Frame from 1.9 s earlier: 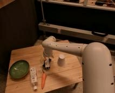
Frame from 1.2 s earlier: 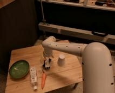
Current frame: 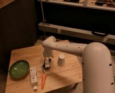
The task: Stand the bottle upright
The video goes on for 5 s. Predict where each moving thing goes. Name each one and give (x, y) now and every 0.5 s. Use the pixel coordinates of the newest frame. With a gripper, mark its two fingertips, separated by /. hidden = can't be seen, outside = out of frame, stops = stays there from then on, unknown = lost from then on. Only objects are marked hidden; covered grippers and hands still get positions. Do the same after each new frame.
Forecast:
robot's right gripper: (51, 57)/(41, 62) (51, 57)/(41, 62) (45, 58)/(34, 65) (44, 60)/(32, 67) (44, 61)/(32, 68) (44, 68)/(30, 74) (42, 75)/(28, 81) (39, 80)/(24, 87) (39, 82)/(24, 89) (41, 85)/(25, 92) (39, 85)/(24, 92)

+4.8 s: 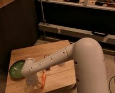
clear bottle with white label: (34, 78) (34, 78) (34, 78) (33, 78) (34, 77) (36, 75) (38, 72) (39, 73) (36, 73) (34, 74) (33, 75)
robot's right gripper: (39, 85)/(24, 92) (38, 85)/(23, 92) (38, 86)/(23, 92) (37, 87)/(28, 91) (37, 86)/(30, 89) (40, 80)/(32, 84) (42, 72)/(34, 77) (43, 69)/(36, 74) (39, 68)/(32, 73) (37, 68)/(30, 74) (38, 66)/(27, 75)

